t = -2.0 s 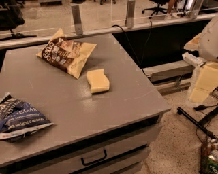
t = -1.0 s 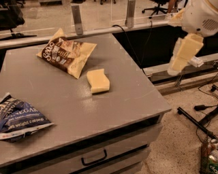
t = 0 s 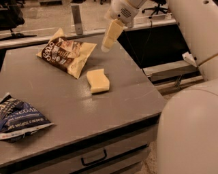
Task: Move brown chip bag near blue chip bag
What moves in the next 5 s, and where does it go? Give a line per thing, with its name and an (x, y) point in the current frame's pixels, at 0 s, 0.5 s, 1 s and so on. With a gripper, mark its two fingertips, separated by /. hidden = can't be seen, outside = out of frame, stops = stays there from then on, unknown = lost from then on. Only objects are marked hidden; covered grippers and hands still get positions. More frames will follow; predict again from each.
brown chip bag: (66, 54) (66, 54) (66, 54) (66, 54) (66, 54) (66, 54) (64, 53) (69, 45) (69, 38) (65, 35) (56, 37)
robot gripper: (105, 50)/(105, 17) (99, 50)/(102, 18) (85, 51)/(95, 21) (81, 54)/(90, 28) (79, 57)/(88, 32) (78, 59)/(85, 38) (76, 58)/(80, 48) (78, 46)/(78, 41) (77, 38)/(77, 34) (74, 34)/(74, 31) (68, 34)/(67, 30)

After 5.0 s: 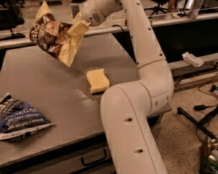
brown chip bag: (56, 37) (44, 39) (39, 38) (36, 37) (34, 39) (31, 41) (27, 47) (26, 58) (25, 64) (25, 67) (25, 70)
robot gripper: (68, 34)/(67, 30) (60, 34)/(59, 30) (53, 32)/(54, 28) (49, 31)/(50, 27) (47, 32)/(48, 27) (45, 34)/(45, 29) (42, 38)/(42, 33) (40, 47)/(40, 41) (40, 52)/(39, 46) (40, 55)/(39, 49) (40, 56)/(39, 50)

